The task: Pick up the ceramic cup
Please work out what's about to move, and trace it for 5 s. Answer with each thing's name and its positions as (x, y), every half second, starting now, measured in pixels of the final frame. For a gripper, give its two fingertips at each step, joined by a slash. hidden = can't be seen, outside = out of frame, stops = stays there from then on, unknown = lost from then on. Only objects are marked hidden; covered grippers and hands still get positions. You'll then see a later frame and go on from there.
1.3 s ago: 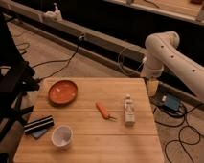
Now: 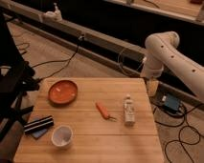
robot's right gripper: (150, 96)/(143, 79) (150, 96)/(143, 79) (150, 94)/(142, 77) (140, 94)/(128, 77) (128, 105)/(112, 88) (126, 112)/(107, 95) (114, 118)/(94, 102) (101, 126)/(78, 112) (95, 131)/(70, 121) (90, 136)/(65, 126) (84, 143)/(59, 134)

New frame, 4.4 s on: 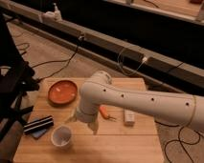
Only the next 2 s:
robot's right gripper: (92, 134)/(67, 124) (85, 142)/(60, 133) (82, 147)/(58, 139) (78, 144)/(64, 138) (72, 136)/(70, 135)

